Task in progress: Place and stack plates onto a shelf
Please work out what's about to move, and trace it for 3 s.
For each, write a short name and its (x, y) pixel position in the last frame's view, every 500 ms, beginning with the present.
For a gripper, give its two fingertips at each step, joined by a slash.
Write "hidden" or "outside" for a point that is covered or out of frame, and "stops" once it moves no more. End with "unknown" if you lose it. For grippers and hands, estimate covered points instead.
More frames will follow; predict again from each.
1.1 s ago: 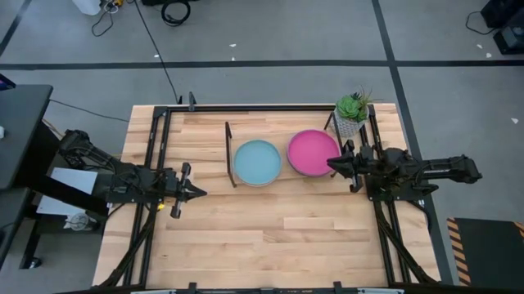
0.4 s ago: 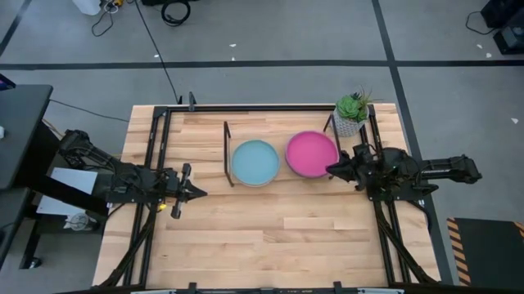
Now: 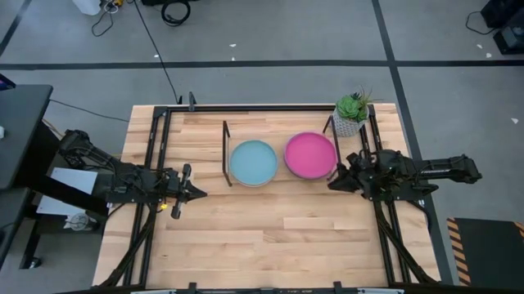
robot's right gripper: (329, 187)/(328, 186) (336, 201)/(334, 199) stops

